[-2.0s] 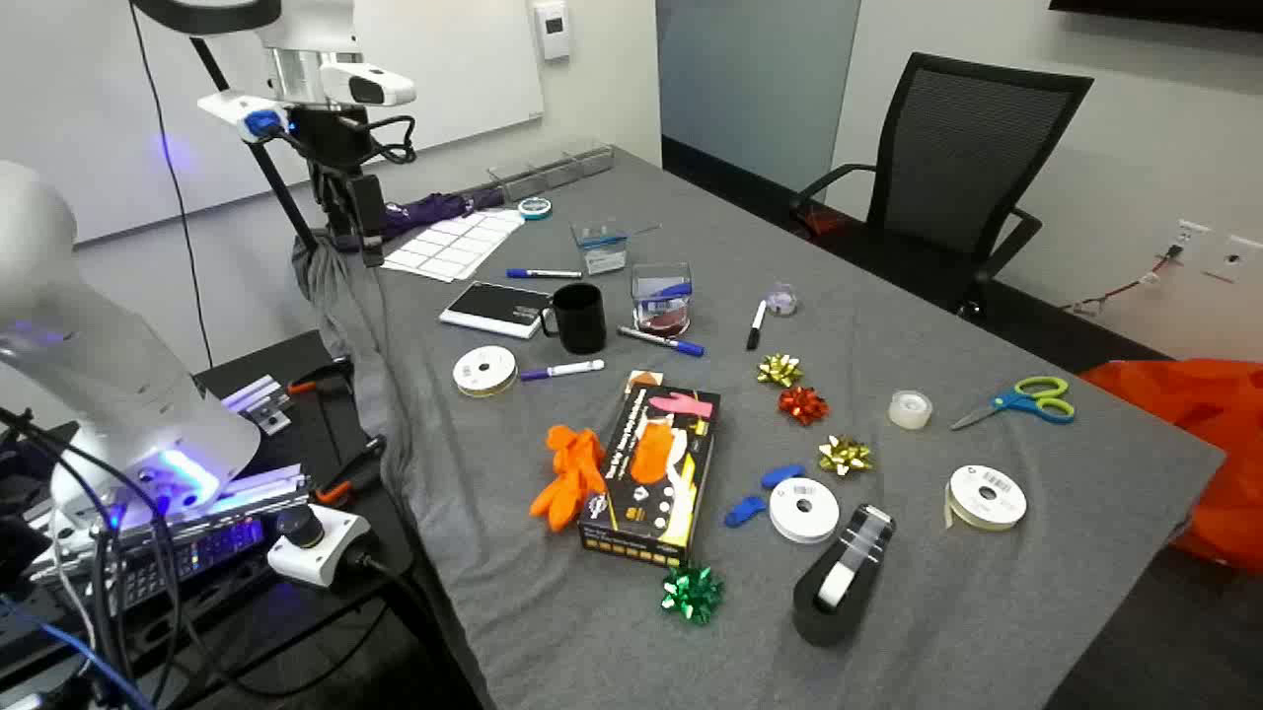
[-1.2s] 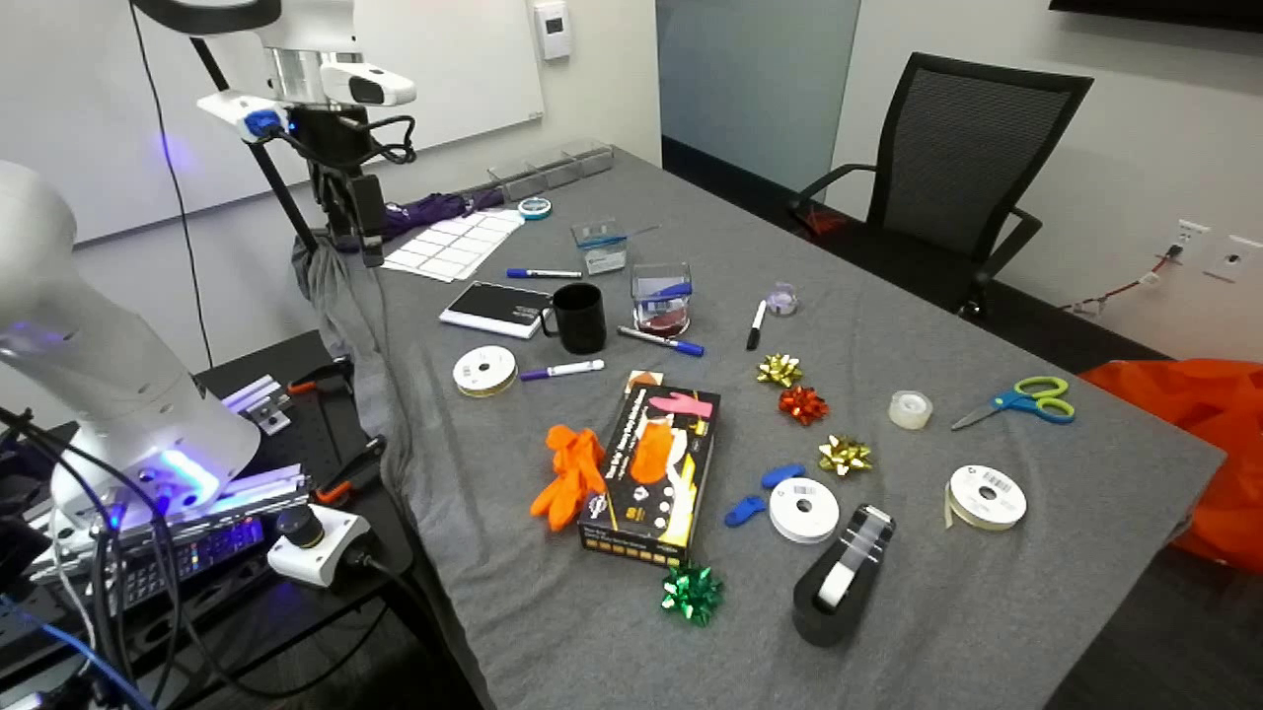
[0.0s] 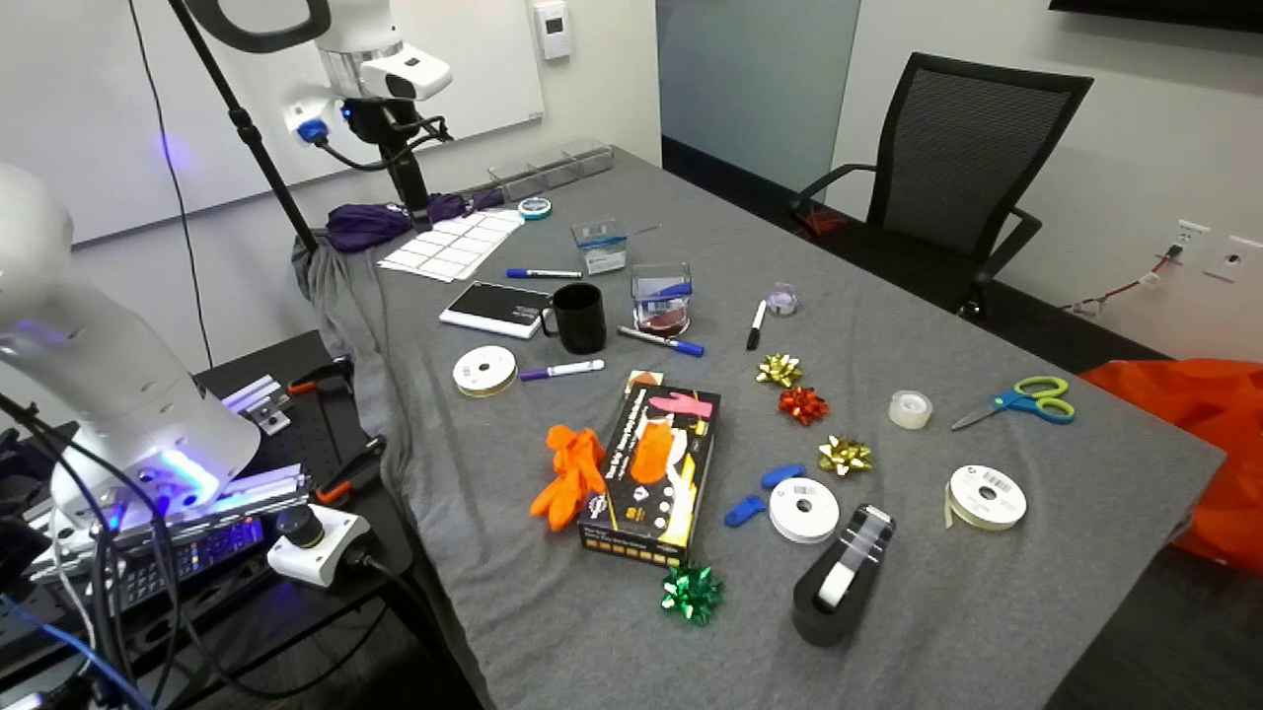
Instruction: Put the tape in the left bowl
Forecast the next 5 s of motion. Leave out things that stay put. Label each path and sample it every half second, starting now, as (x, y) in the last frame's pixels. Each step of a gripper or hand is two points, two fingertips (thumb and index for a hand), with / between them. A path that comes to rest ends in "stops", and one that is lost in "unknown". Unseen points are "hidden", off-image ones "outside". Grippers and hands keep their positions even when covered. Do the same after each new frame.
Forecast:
gripper: (426, 228)/(409, 200) (445, 252)/(428, 222) (465, 294)/(440, 256) (476, 307)/(450, 266) (477, 306)/(451, 263) (486, 336)/(464, 288) (498, 376)/(478, 327) (490, 399)/(472, 351) (488, 391)/(474, 349) (485, 380)/(479, 363) (481, 371)/(481, 371)

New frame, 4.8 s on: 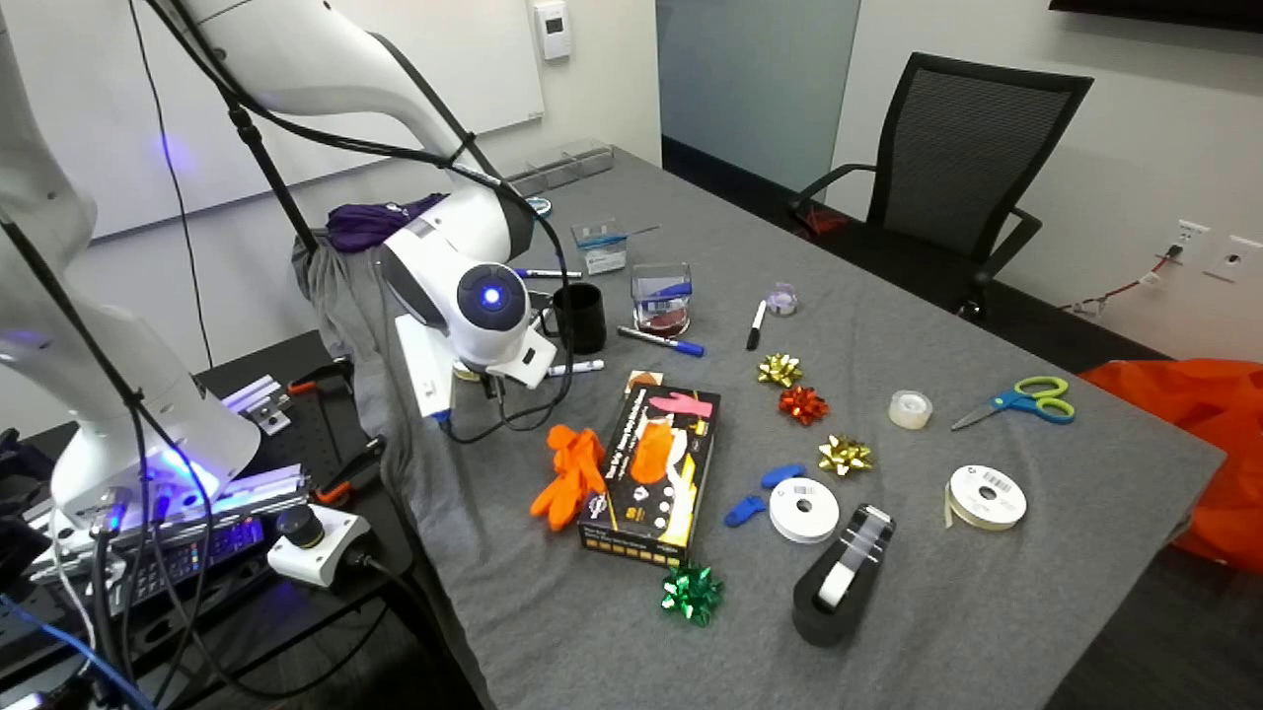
gripper: (482, 373)/(482, 372) (477, 364)/(477, 363) (467, 325)/(467, 324) (478, 320)/(478, 320) (493, 351)/(485, 333) (481, 373)/(463, 332) (486, 381)/(469, 335) (485, 386)/(471, 341) (484, 375)/(478, 351) (483, 363)/(483, 362) (484, 363)/(484, 363)

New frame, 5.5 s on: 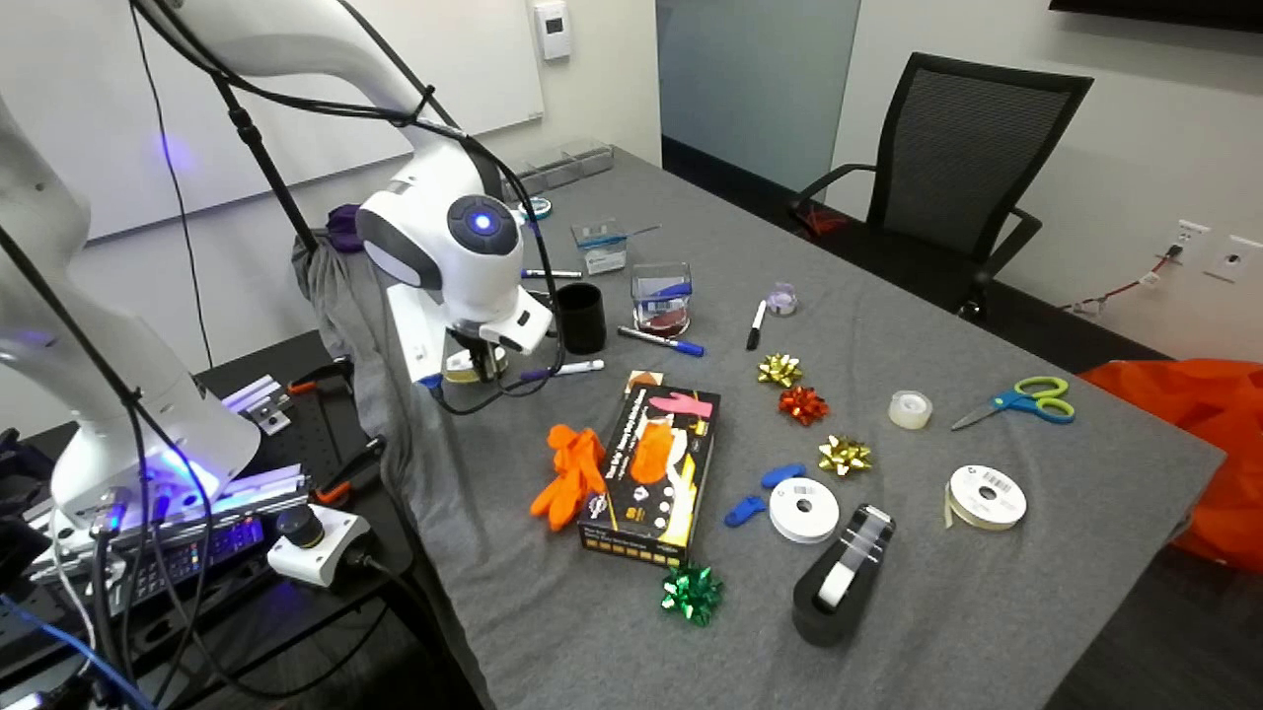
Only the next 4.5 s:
white spool of gold ribbon tape: (476, 363) (478, 326) (486, 283) (501, 231) (517, 179) (557, 208) (589, 225) (597, 217) (600, 233) (602, 246)
human hand holding a controller: outside outside outside outside outside outside (1253, 586)/(1198, 583) (1207, 580)/(1143, 593) (1194, 588)/(1107, 560) (1257, 615)/(1170, 584)
gripper: (479, 370)/(479, 369) (480, 333)/(479, 332) (482, 285)/(482, 284) (487, 220)/(487, 219) (524, 165)/(524, 164) (560, 190)/(560, 189) (580, 224)/(581, 223) (586, 210)/(586, 209) (590, 230)/(591, 228) (588, 240)/(592, 217)

